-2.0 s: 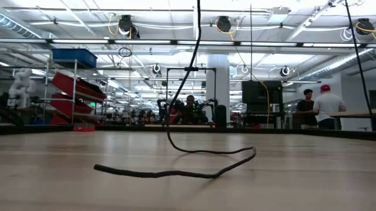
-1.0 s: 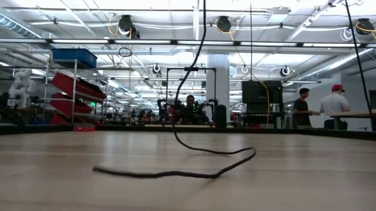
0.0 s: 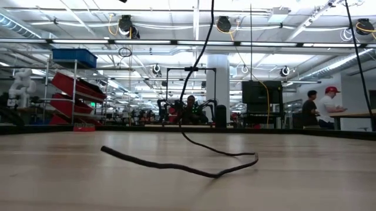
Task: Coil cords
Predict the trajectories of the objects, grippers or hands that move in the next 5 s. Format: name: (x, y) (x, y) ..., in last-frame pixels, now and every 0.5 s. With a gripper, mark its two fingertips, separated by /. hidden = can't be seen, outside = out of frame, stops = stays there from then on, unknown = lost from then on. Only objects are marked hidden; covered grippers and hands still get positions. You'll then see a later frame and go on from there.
black cord: (192, 130) (192, 130) (192, 130) (191, 130) (181, 123) (160, 111) (124, 101) (86, 84) (78, 84) (86, 82) (88, 67)

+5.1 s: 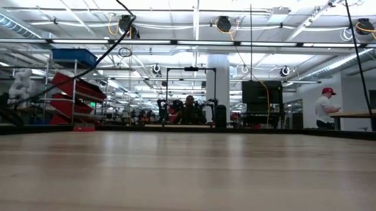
black cord: (88, 64) (147, 62) (169, 86) (163, 103) (156, 101) (184, 79) (238, 56) (242, 69) (246, 83) (251, 95) (258, 99)

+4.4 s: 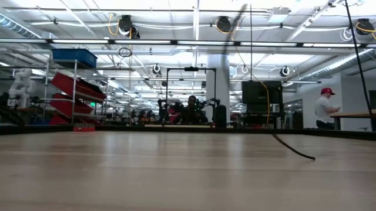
black cord: (250, 94) (257, 98) (264, 103) (264, 100) (267, 99) (271, 97) (261, 95) (246, 91) (246, 91) (240, 91) (238, 91)

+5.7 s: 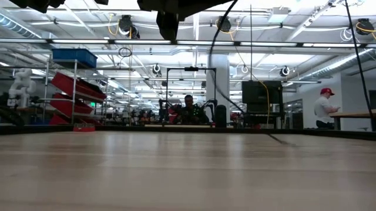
black cord: (232, 82) (167, 56) (81, 53) (72, 53) (68, 45) (63, 38) (65, 34) (71, 32) (76, 29) (74, 30) (71, 32)
left gripper: (236, 0)/(234, 0) (203, 8)/(204, 2) (119, 7)/(121, 2) (106, 15)/(109, 11) outside outside outside outside outside outside outside

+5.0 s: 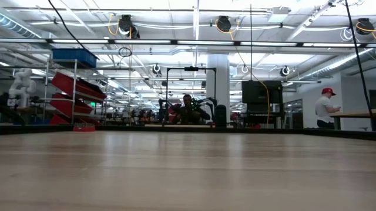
black cord: (71, 32) (70, 31) (82, 26) (111, 14) (140, 2) (160, 15) (161, 32) (154, 32) hidden hidden (233, 16)

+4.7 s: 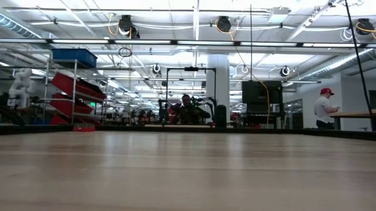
black cord: hidden (233, 16) hidden hidden hidden (231, 12) (223, 16) (187, 22) (134, 24) (103, 23) (83, 18)

